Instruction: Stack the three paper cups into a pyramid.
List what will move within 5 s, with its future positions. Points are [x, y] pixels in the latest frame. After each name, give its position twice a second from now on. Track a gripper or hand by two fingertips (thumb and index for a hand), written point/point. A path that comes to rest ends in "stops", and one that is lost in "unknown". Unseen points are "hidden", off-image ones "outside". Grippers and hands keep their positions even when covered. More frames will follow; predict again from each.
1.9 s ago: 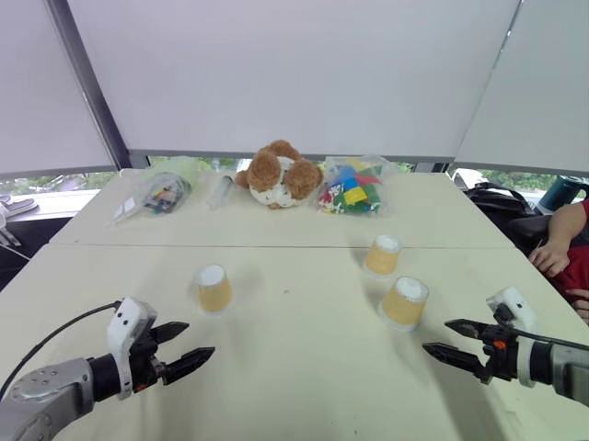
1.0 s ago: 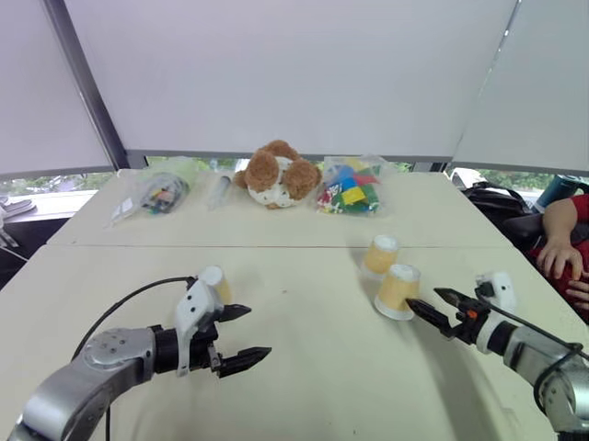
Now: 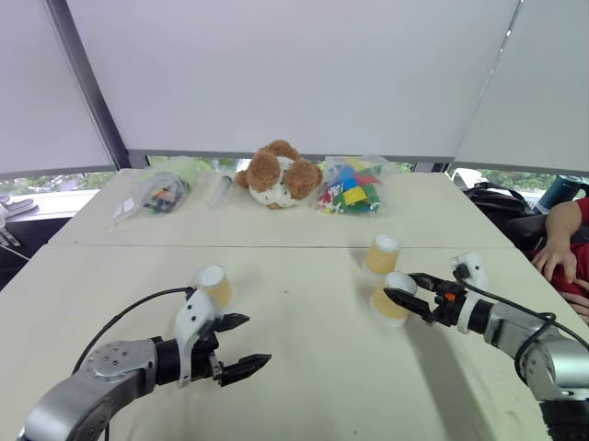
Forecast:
yellow paper cup: [393, 299] [372, 285] [323, 293] [313, 306] stops
yellow paper cup: [383, 257] [383, 257] [383, 257] [383, 257] [383, 257] [378, 256] [374, 254] [367, 272] [357, 303] [350, 311] [352, 313]
left gripper: [249, 318]/[271, 356] [246, 316]/[269, 352] [244, 319]/[267, 356] [242, 320]/[266, 356] [245, 316]/[270, 351] [239, 301]/[262, 338] [232, 287]/[255, 326] [230, 283]/[252, 320] [229, 282]/[251, 319] [227, 286]/[249, 322] [227, 287]/[249, 323]
right gripper: [408, 275]/[383, 289] [385, 260]/[359, 276] [331, 267]/[309, 288] [311, 278]/[296, 307] [349, 220]/[329, 242] [364, 226]/[344, 241] [379, 231]/[359, 240] [373, 247]/[355, 259] [358, 274]/[345, 290] [351, 282]/[338, 300] [349, 281]/[334, 306]
human hand on the left: [576, 270]/[570, 281] [572, 268]/[566, 280] [577, 268]/[570, 280] [578, 268]/[571, 280] [575, 269]/[559, 277] [565, 263]/[550, 272] [555, 257]/[541, 267] [568, 259]/[557, 269] [583, 267]/[577, 278] [583, 268]/[576, 279] [575, 269]/[569, 282]
human hand on the right: [575, 280]/[560, 293] [572, 278]/[557, 290] [574, 279]/[558, 292] [574, 279]/[559, 292] [581, 284]/[566, 296] [574, 281]/[560, 292] [567, 278]/[554, 289] [570, 287]/[564, 298] [574, 301]/[579, 310] [574, 305]/[581, 313] [577, 298]/[580, 311]

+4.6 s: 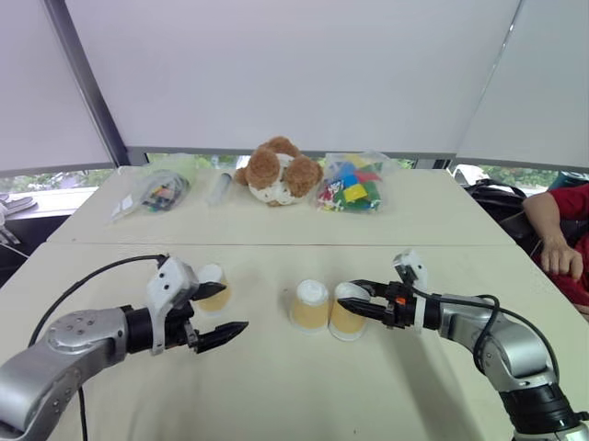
yellow paper cup: [214, 290] [214, 290] [214, 290] [214, 290] [214, 290] [216, 289] [217, 277] [279, 229] [335, 260] [347, 272] [348, 273]
left gripper: [226, 287]/[248, 323] [227, 288]/[249, 323] [219, 287]/[241, 321] [183, 254]/[206, 279] [218, 256]/[236, 286] [222, 259]/[235, 281] [223, 249]/[235, 268] [288, 198]/[297, 215] [351, 229]/[357, 249] [365, 242]/[370, 264] [366, 223]/[373, 249]
right gripper: [350, 282]/[337, 300] [349, 280]/[333, 308] [357, 235]/[341, 261] [365, 271]/[358, 304] [362, 284]/[352, 319] [362, 281]/[351, 317] [362, 279]/[351, 315] [395, 266]/[380, 297] [412, 279]/[392, 309] stops
human hand on the left: [582, 267]/[575, 279] [573, 269]/[568, 282] [570, 266]/[563, 278] [577, 259]/[564, 271] [574, 264]/[563, 277] [568, 263]/[555, 275] [557, 263]/[544, 272] [550, 256]/[535, 261] [551, 262]/[536, 269] stops
human hand on the right: [574, 305]/[581, 313] [578, 297]/[580, 311] [572, 293]/[578, 308] outside outside outside outside outside outside [578, 296]/[584, 304] [577, 296]/[585, 305]

